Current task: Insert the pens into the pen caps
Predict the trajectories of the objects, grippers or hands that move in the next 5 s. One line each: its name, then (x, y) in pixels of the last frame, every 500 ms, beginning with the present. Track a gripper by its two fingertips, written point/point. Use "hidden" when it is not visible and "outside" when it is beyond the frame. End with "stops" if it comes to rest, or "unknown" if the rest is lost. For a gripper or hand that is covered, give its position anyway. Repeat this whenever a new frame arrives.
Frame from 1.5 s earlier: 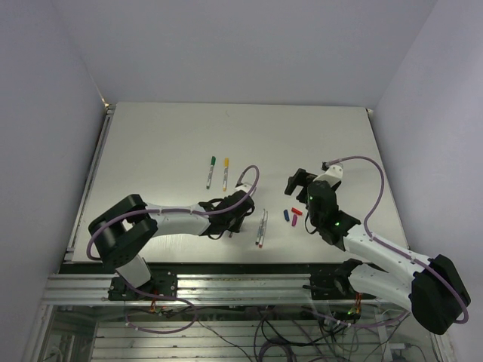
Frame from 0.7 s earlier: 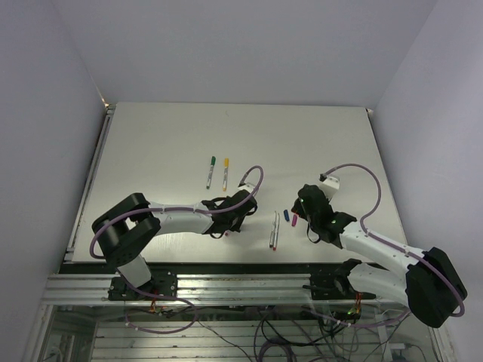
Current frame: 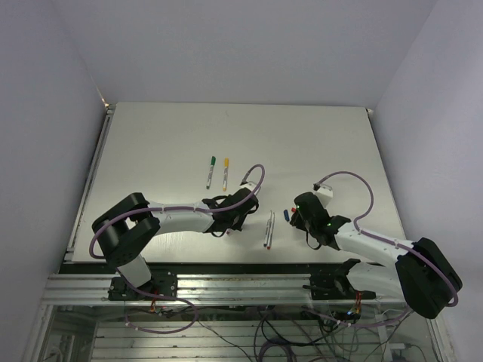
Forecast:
white pen with purple end: (239, 218) (239, 218) (239, 217) (239, 217) (238, 216) (236, 214) (235, 213) (235, 212) (235, 208) (242, 195) (259, 184)
white pen with blue end: (268, 228) (260, 226) (252, 224) (243, 222) (239, 219) (236, 217) stops
white pen with red end: (272, 231) (265, 229) (259, 228) (251, 226) (242, 223) (239, 222) (239, 222) (236, 222) stops
robot's left gripper: (238, 219)/(238, 219) (238, 219)/(238, 219) (239, 219)/(239, 219) (239, 218)/(239, 218) (238, 218)/(238, 218) (235, 215)/(235, 215) (235, 215)/(235, 215) (233, 212)/(233, 212) (231, 209)/(231, 209) (239, 195)/(239, 195) (257, 184)/(257, 184)
robot's right gripper: (293, 216)/(301, 219) (290, 215)/(298, 218) (292, 216)/(296, 217) (292, 214)/(294, 214) (292, 218)/(294, 219) (294, 215)/(296, 215) (294, 210)/(296, 211) (291, 203)/(293, 204) (290, 202)/(292, 202) (292, 183)/(294, 184) (306, 150)/(308, 150)

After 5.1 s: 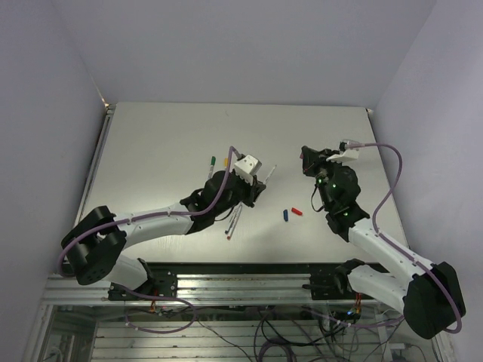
white pen with purple end: (263, 182) (271, 184) (277, 184) (277, 182) (276, 181) (276, 180) (274, 180) (270, 181) (264, 175) (253, 156) (226, 149)
purple pen cap: hidden hidden (288, 158) (288, 155) (287, 157) (285, 159) (281, 161) (275, 164) (267, 159) (263, 142) hidden
robot's left gripper: (265, 185)/(265, 185) (273, 192)/(273, 192) (277, 187)/(277, 187) (276, 185)/(276, 185) (275, 184)/(275, 184) (276, 183)/(276, 183) (275, 180)/(275, 180) (271, 178)/(271, 178) (264, 177)/(264, 177) (256, 159)/(256, 159) (216, 157)/(216, 157)
robot's right gripper: (305, 147)/(307, 148) (294, 144)/(296, 144) (290, 152)/(291, 152) (291, 149)/(292, 149) (290, 150)/(291, 149) (288, 151)/(290, 151) (280, 158)/(281, 157) (275, 159)/(276, 158) (269, 158)/(270, 158) (281, 151)/(291, 149) (296, 157)/(308, 158)

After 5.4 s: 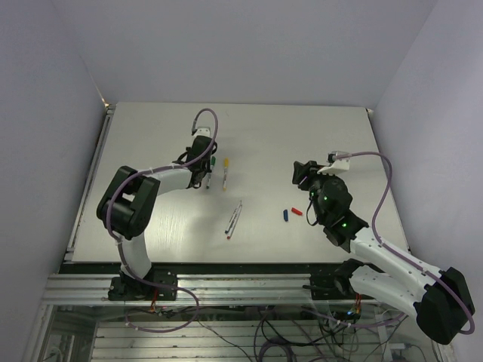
robot's left gripper: (201, 164)/(201, 164) (200, 169)/(202, 169) (197, 168)/(204, 168) (198, 159)/(205, 159) (227, 196)/(234, 198) (230, 209)/(236, 212) (227, 213)/(234, 216) (226, 216)/(232, 219) (226, 216)/(231, 218) stops
robot's right gripper: (296, 162)/(308, 163) (296, 163)/(308, 165) (296, 164)/(307, 166) (295, 167)/(307, 169) (295, 179)/(307, 181) (296, 183)/(308, 186) (295, 184)/(307, 186) (295, 185)/(306, 187) (295, 189)/(306, 192) (292, 193)/(303, 196) (290, 206)/(295, 206)

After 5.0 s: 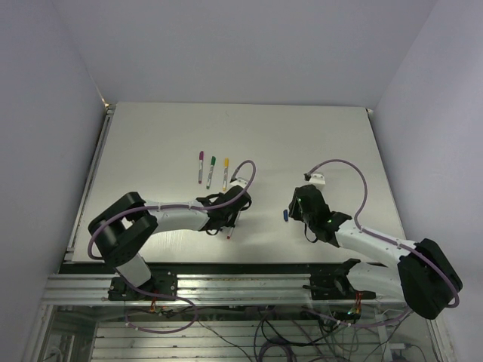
white pen with blue end: (230, 215) (232, 209) hidden hidden hidden hidden hidden hidden hidden (255, 187) (269, 184)
blue pen cap: (286, 216) (286, 216) hidden hidden hidden hidden hidden hidden hidden hidden (285, 161)
robot's left gripper: (228, 215)/(229, 216) (227, 211)/(228, 212) (229, 207)/(230, 208) (230, 207)/(231, 208) (229, 207)/(231, 208) (229, 207)/(231, 208) (230, 206)/(231, 207) (229, 206)/(230, 207) (231, 202)/(232, 203) (252, 189)/(253, 190) (267, 188)/(268, 188)
robot's right gripper: (290, 205)/(295, 206) (287, 209)/(292, 209) (284, 211)/(289, 212) (282, 211)/(287, 211) (282, 212)/(287, 212) (282, 212)/(287, 212) (282, 212)/(287, 213) (282, 213)/(284, 213) (282, 196)/(284, 196) (286, 164)/(288, 164) (289, 155)/(290, 155)

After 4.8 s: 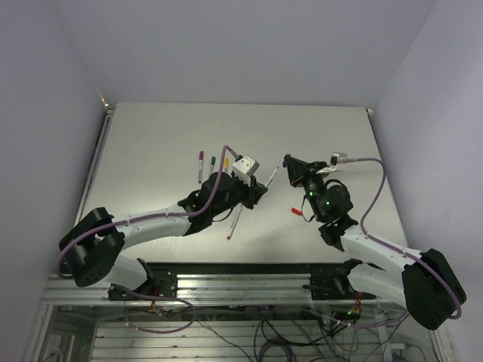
white pen with blue end: (267, 184) (272, 183) (272, 183) (272, 183) (269, 185) (267, 184) (263, 183) (258, 182) (251, 181) (249, 168) (241, 163)
blue pen cap: (285, 161) (286, 159) (285, 160) (284, 161) (282, 162) (277, 163) (271, 165) (266, 165) (259, 164) (254, 151) (244, 146)
robot's left gripper: (265, 187)/(267, 188) (270, 187)/(271, 188) (270, 187)/(271, 188) (269, 188)/(270, 189) (267, 189)/(268, 190) (267, 186)/(269, 187) (263, 185)/(264, 185) (258, 181)/(259, 181) (249, 177)/(250, 177) (250, 165)/(251, 166) (233, 160)/(234, 160)
robot's right gripper: (288, 156)/(289, 156) (289, 154)/(290, 154) (288, 154)/(289, 154) (287, 156)/(288, 156) (285, 157)/(286, 157) (282, 160)/(283, 159) (272, 165)/(273, 165) (267, 163)/(268, 163) (259, 164)/(260, 164) (255, 165)/(265, 164) (272, 166)/(285, 166)

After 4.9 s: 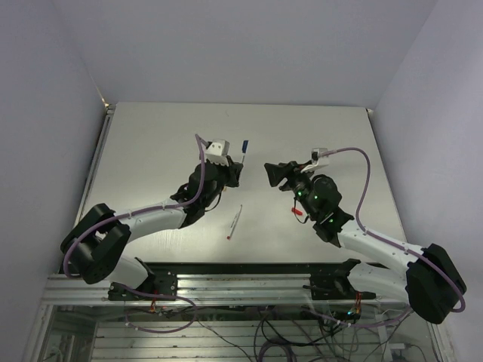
blue pen cap: (244, 146) hidden hidden hidden hidden hidden hidden (239, 155) stops
robot's left gripper: (240, 164)/(241, 164) (229, 161)/(229, 161) (237, 164)/(238, 164) (236, 168)/(237, 168) (234, 167)/(238, 168) (237, 161)/(242, 161) (234, 181)/(240, 182) (233, 207)/(238, 209) (235, 214)/(241, 217) (231, 217)/(237, 220) (231, 220)/(236, 223)
robot's right gripper: (266, 164)/(279, 163) (282, 174)/(296, 176) (283, 176)/(297, 179) (282, 177)/(296, 180) (281, 177)/(295, 180) (283, 178)/(297, 181) (292, 189)/(306, 192) (288, 193)/(303, 193) (288, 195)/(303, 195) stops

